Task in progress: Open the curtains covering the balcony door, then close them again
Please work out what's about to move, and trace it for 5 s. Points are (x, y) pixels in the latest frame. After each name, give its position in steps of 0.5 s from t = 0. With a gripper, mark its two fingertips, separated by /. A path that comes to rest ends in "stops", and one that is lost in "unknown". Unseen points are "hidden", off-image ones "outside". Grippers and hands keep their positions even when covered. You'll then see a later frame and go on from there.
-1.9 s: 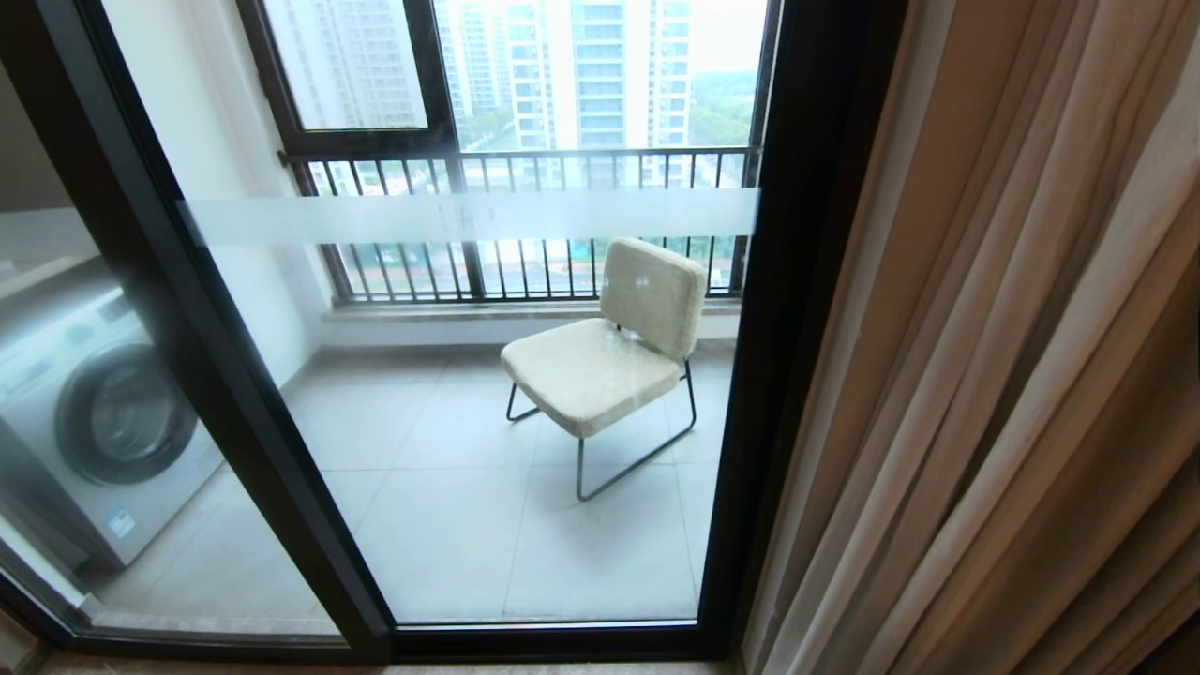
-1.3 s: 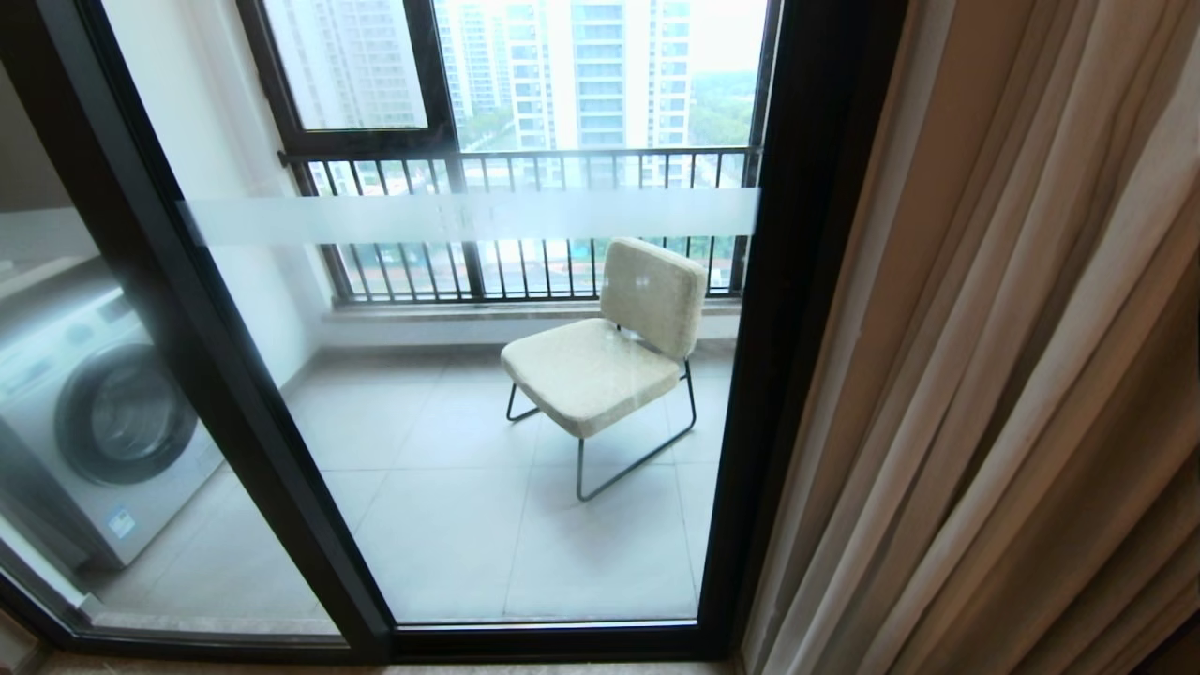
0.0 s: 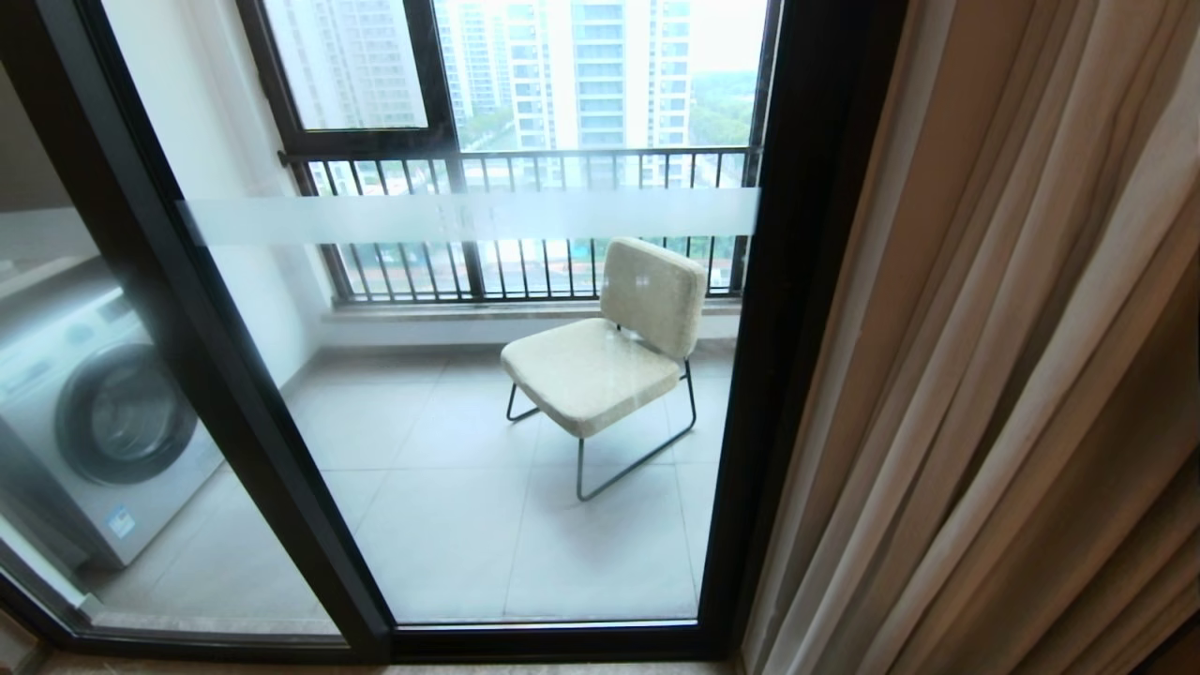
right gripper: outside outside (1164, 101)/(1198, 90) (1094, 103)/(1175, 90) (1082, 103)/(1163, 88) (1074, 103)/(1152, 86) (1072, 103)/(1142, 84) (1098, 95)/(1136, 82) (1121, 88)/(1136, 81) (1127, 92)/(1141, 85) (1133, 100)/(1147, 92)

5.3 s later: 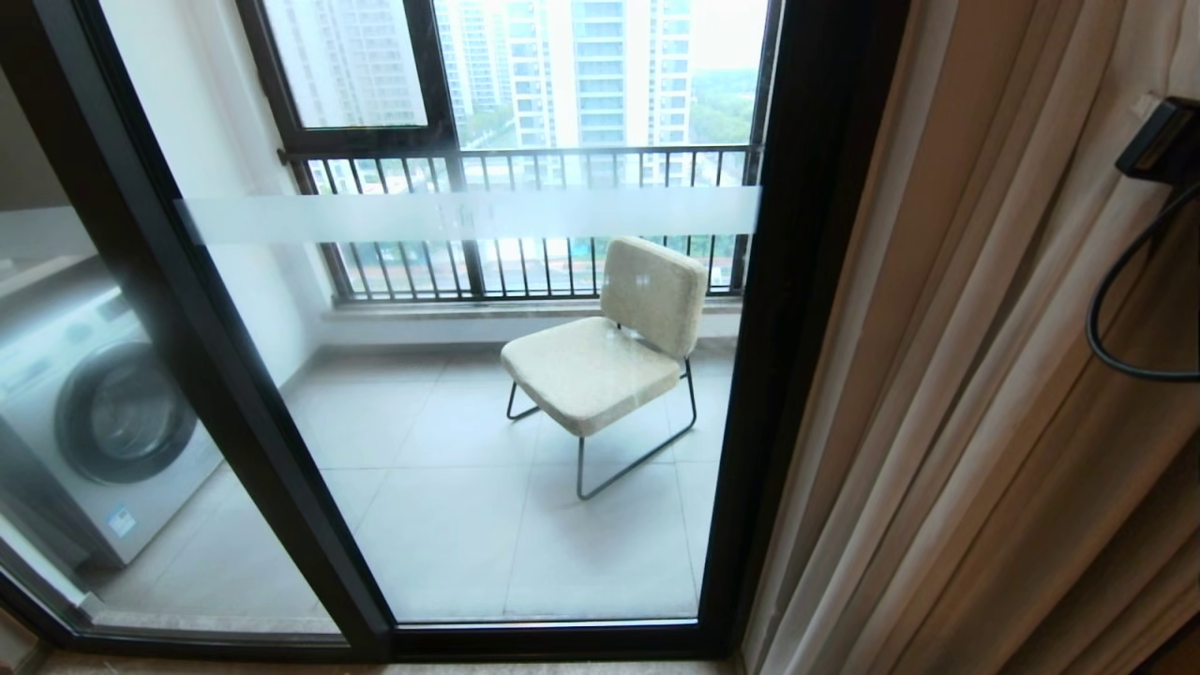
sheer beige curtain: (1005, 343) (1010, 347) (1027, 362) (1052, 395) (1044, 395) (1034, 391) (1024, 388) (1019, 384) (1014, 380) (1013, 376) (1010, 371)
sheer beige curtain: hidden hidden hidden hidden hidden hidden hidden hidden (26, 653) (36, 644) (51, 630)
right gripper: (1138, 103)/(1151, 96) (1138, 103)/(1151, 96) (1127, 107)/(1140, 99) (1083, 100)/(1096, 92) (1048, 90)/(1061, 82) (1013, 80)/(1026, 72) (979, 69)/(992, 62) (965, 65)/(978, 57) (951, 60)/(964, 53) (937, 47)/(950, 40) (924, 44)/(937, 36)

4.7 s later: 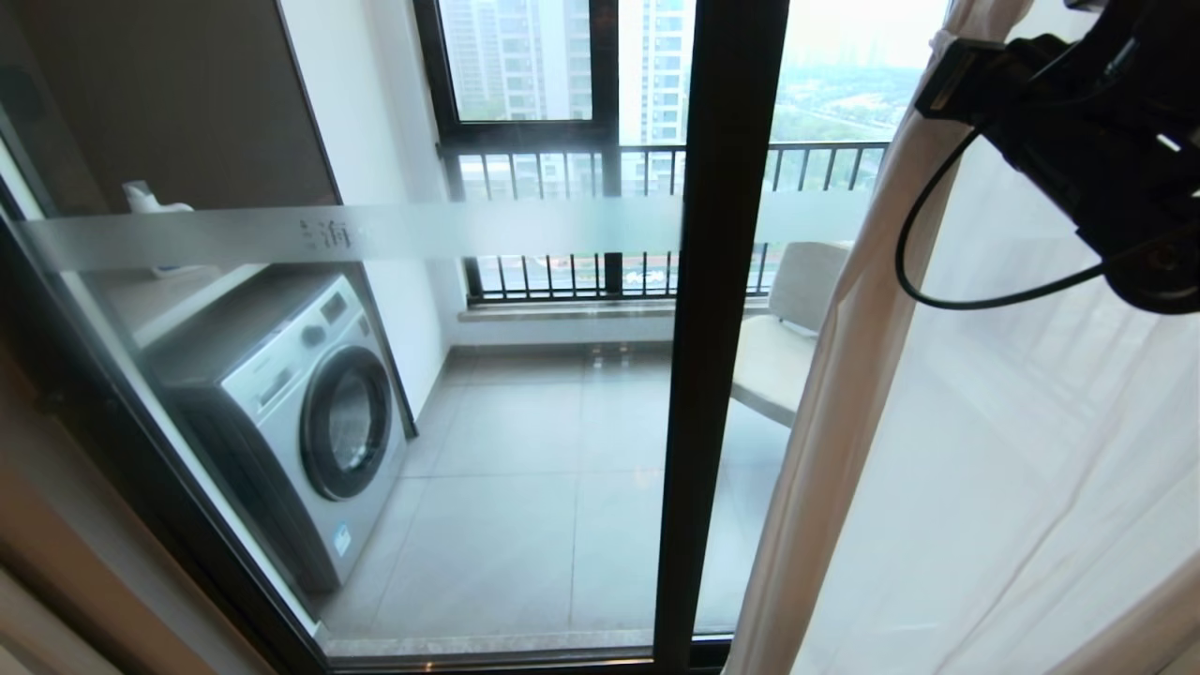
sheer beige curtain: (1013, 375) (1009, 370) (1002, 366) (997, 368) (988, 369) (986, 369) (981, 356) (956, 350) (947, 356) (957, 363) (978, 367)
sheer beige curtain: (41, 639) (55, 625) (66, 610) (77, 592) (84, 581) stops
right gripper: (932, 41)/(945, 34) (920, 45)/(933, 37) (913, 49)/(926, 41) (907, 51)/(920, 43) (894, 55)/(907, 48) (891, 63)/(904, 55) (841, 77)/(854, 69) (764, 86)/(777, 78) (760, 86)/(773, 79) (795, 79)/(819, 70) (831, 67)/(879, 55)

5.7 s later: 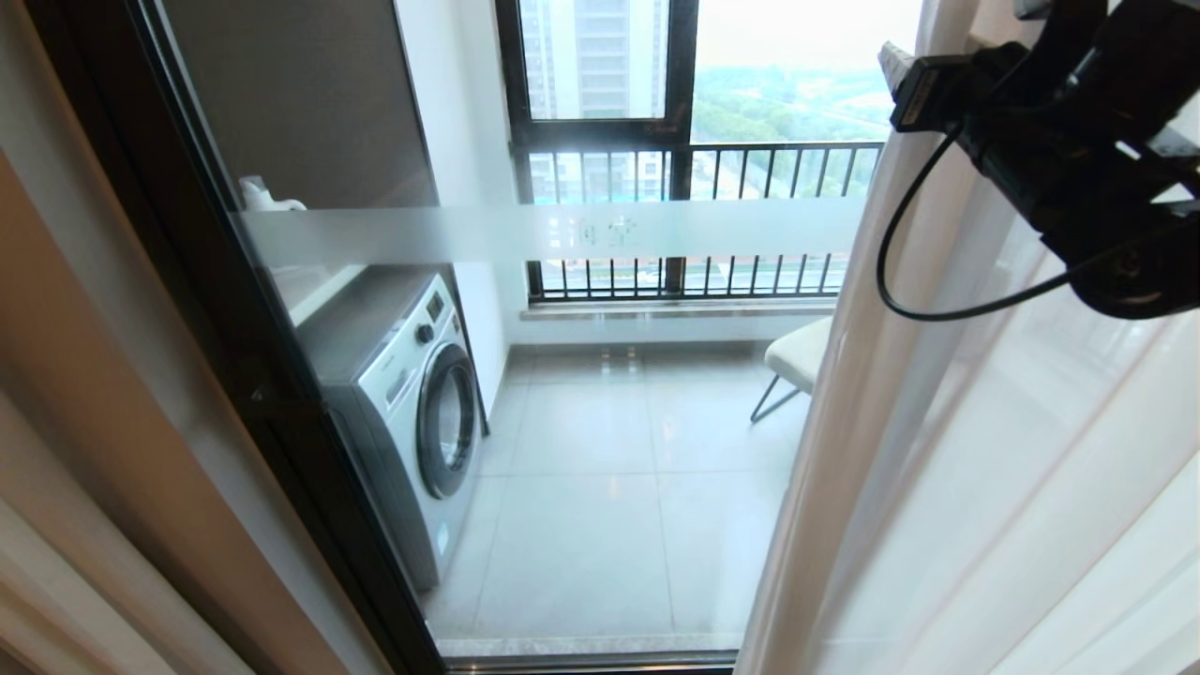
sheer beige curtain: (1009, 371) (1025, 379) (1034, 383) (1018, 372) stops
right gripper: (883, 49)/(968, 34) (943, 102)/(1053, 85) (1019, 161)/(1151, 152) (1080, 219)/(1197, 212) outside outside outside outside outside outside outside

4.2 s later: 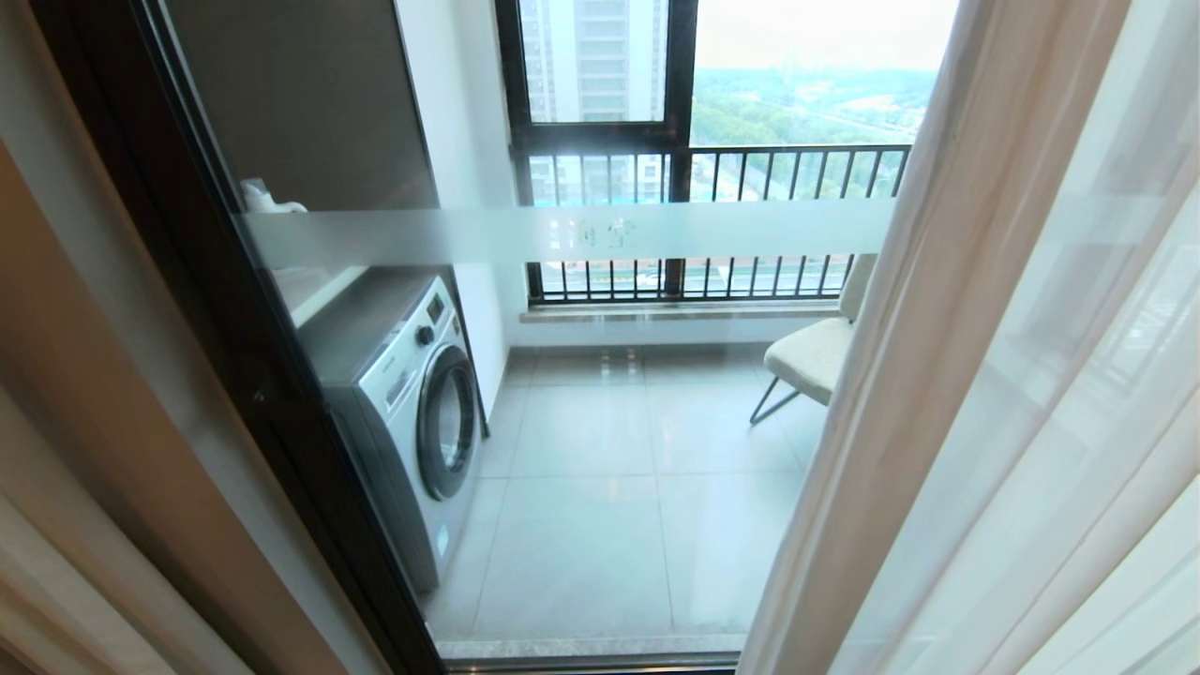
sheer beige curtain: (1022, 375) (1022, 375) (1019, 375) (1023, 381) (1049, 412) (1080, 456) (1088, 473) stops
sheer beige curtain: (84, 581) (84, 581) (84, 581) (87, 574) (100, 541) (113, 496) (118, 477) stops

